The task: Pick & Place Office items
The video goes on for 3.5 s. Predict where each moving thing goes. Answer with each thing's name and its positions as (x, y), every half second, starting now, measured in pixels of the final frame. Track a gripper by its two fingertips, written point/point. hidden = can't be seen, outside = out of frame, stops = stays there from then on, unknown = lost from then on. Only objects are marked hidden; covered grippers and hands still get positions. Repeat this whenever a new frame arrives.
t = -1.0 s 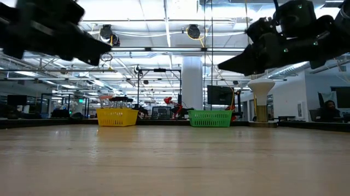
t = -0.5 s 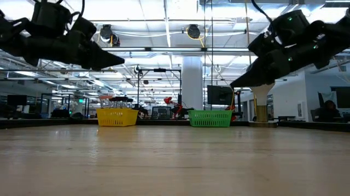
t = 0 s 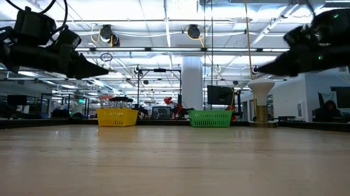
robot's left gripper: (109, 71)/(109, 71) (102, 64)/(102, 64) (97, 65)/(97, 65) (94, 70)/(94, 70) stops
robot's right gripper: (254, 71)/(254, 71) (263, 71)/(263, 71) (264, 72)/(264, 72) stops

